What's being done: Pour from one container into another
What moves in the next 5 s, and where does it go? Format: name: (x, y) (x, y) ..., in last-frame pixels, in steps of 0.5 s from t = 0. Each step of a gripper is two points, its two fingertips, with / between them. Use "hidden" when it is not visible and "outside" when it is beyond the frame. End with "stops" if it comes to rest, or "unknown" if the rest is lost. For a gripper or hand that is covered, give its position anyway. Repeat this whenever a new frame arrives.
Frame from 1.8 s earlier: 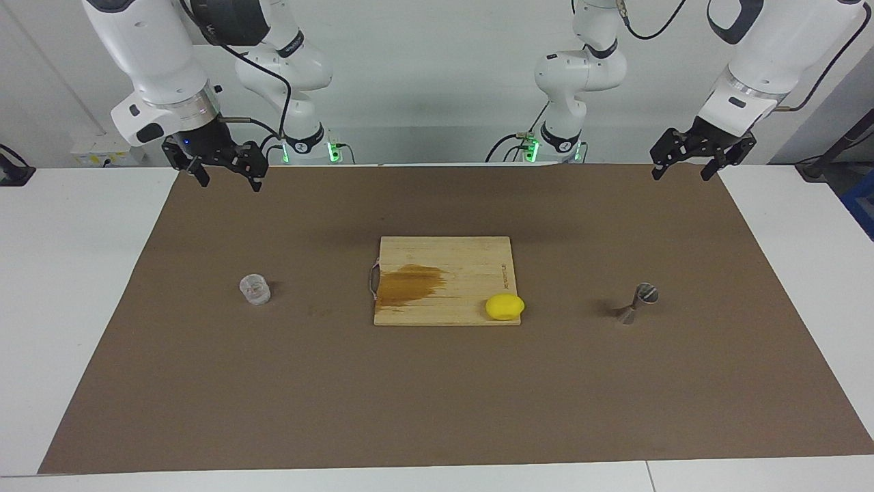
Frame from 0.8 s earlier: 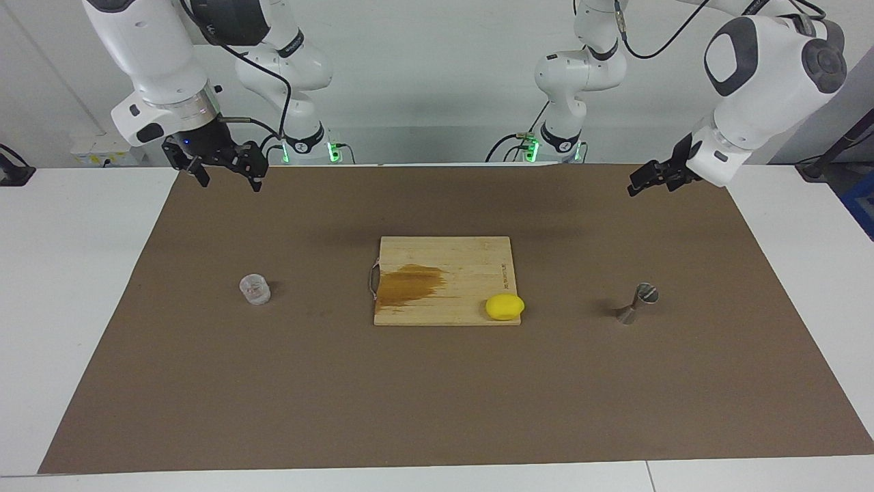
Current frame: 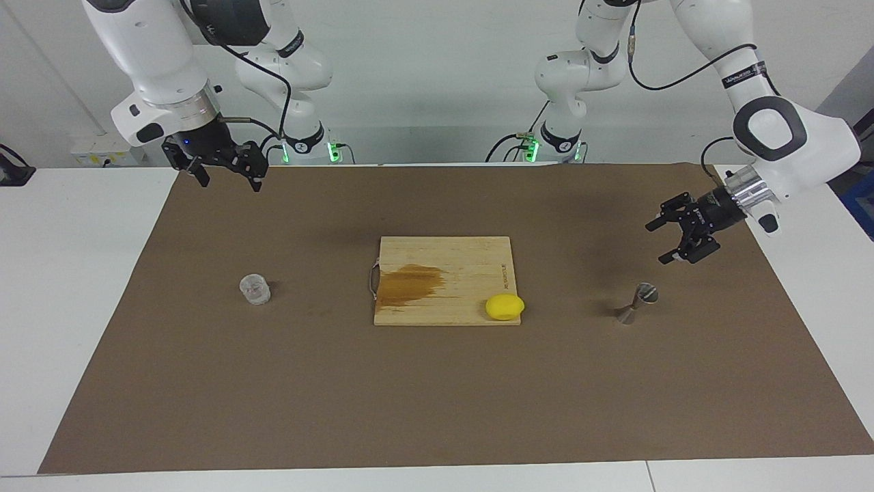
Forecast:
metal jigger: (638, 303) (638, 303) (638, 303) (638, 303) (638, 303) (638, 303) (637, 304) (634, 305) (566, 289) (510, 280) (441, 278)
robot's left gripper: (664, 262)/(649, 232) (686, 283)/(650, 256) (677, 293)/(639, 268) (669, 301)/(634, 280) (669, 305)/(636, 286) (668, 306)/(636, 288) (665, 307)/(636, 291) (648, 306)/(628, 293) (588, 291)/(569, 274) (491, 276)/(475, 260) (423, 279)/(410, 262)

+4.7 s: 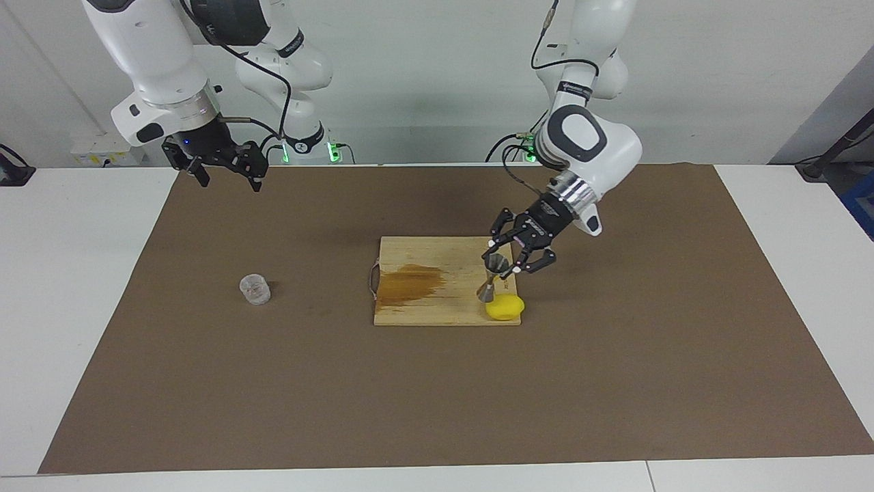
metal jigger: (492, 277) (414, 279) (405, 275) stops
small clear cup: (254, 288) (254, 288) (254, 288) (254, 288) (254, 288) (254, 288) (254, 288) (254, 288) (256, 287) (293, 272) (332, 263)
robot's left gripper: (458, 274)/(443, 258) (413, 279)/(401, 263) (398, 274)/(388, 258) (401, 276)/(390, 260) (403, 277)/(391, 259) (409, 279)/(390, 250) (427, 267)/(403, 237) (561, 300)/(524, 278) (728, 316)/(677, 301) (757, 299)/(730, 277) (724, 242)/(734, 225)
robot's right gripper: (208, 183)/(256, 187) (208, 182)/(257, 187) (204, 186)/(242, 203) (220, 210)/(225, 244) (238, 251)/(232, 288) (247, 264)/(237, 299) (253, 273)/(244, 307) (262, 274)/(254, 305) (265, 281)/(260, 299) (293, 267)/(292, 285) (327, 260)/(329, 279)

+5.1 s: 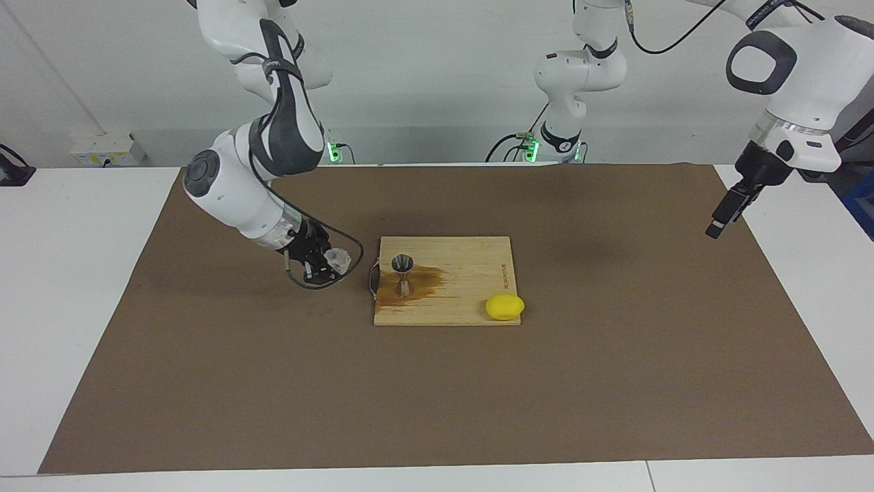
small clear cup: (337, 262) (367, 265) (374, 268) (377, 267) (381, 262) (383, 261) (383, 260) (381, 264) (378, 264) (334, 279) (294, 289)
robot's left gripper: (716, 235)/(732, 219) (671, 196)/(711, 190) (666, 178)/(710, 175) (646, 177)/(692, 176) stops
robot's right gripper: (333, 259)/(335, 278) (363, 262)/(364, 281) (375, 261)/(379, 279) (377, 259)/(385, 276) (378, 257)/(389, 273) (380, 256)/(390, 272) (384, 253)/(393, 270) (382, 255)/(388, 273) (370, 261)/(373, 280) (333, 277)/(331, 296) (296, 284)/(292, 303)

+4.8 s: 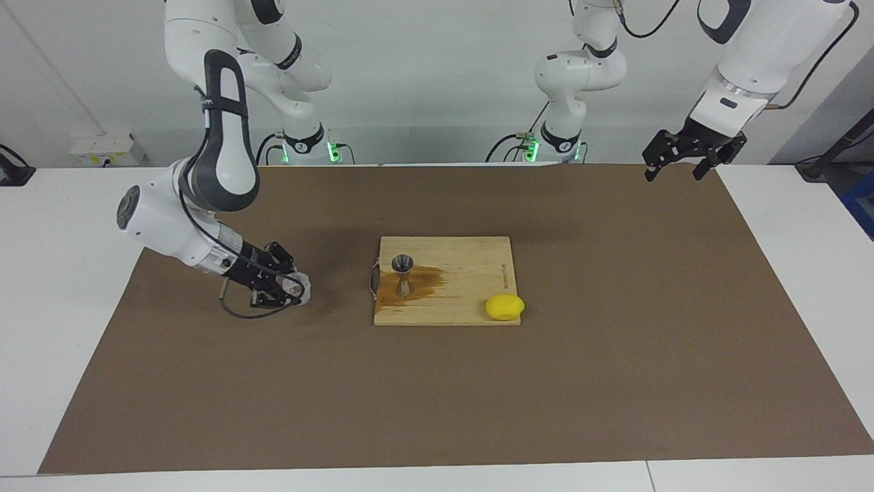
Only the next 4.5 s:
robot's right gripper: (302, 282)/(298, 301) (297, 289)/(294, 307) (303, 285)/(300, 307) (290, 274)/(283, 308) (259, 251)/(264, 279) (250, 230)/(277, 246) (228, 217)/(273, 224) (187, 181)/(236, 187) (194, 180)/(241, 186) (205, 182)/(253, 187)

